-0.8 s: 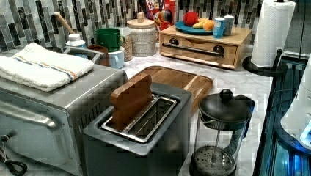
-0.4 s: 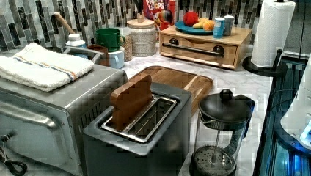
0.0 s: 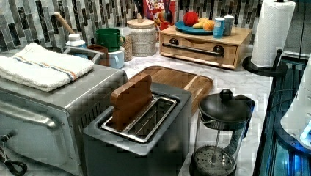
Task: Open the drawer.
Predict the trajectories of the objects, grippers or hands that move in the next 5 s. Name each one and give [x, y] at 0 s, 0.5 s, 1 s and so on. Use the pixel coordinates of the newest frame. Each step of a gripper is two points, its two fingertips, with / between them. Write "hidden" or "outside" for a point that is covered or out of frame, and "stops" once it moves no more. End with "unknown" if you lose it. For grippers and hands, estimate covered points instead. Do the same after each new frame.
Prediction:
wooden drawer with black handle: [205, 45] [205, 45] [205, 45] [205, 45] [205, 45] [205, 45] [205, 45] [205, 45] [205, 45] [204, 46] [199, 50]
robot gripper: [143, 19]/[167, 14] [154, 23]/[172, 16] [165, 25]/[177, 18] [174, 25]/[185, 18] [180, 27]/[190, 19] [176, 35]/[185, 27] [176, 53]/[185, 44] [181, 58]/[190, 48] [183, 62]/[193, 52] [179, 63]/[191, 55] [169, 69]/[182, 60]

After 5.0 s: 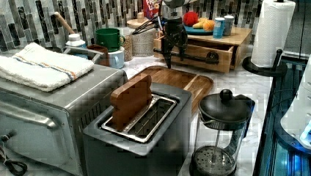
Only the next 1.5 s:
wooden drawer with black handle: [199, 50] [192, 55] [190, 57] [188, 59]
robot gripper: [169, 69]/[182, 60] [159, 76]/[173, 67] [156, 77]/[171, 69] [152, 78]/[169, 70]

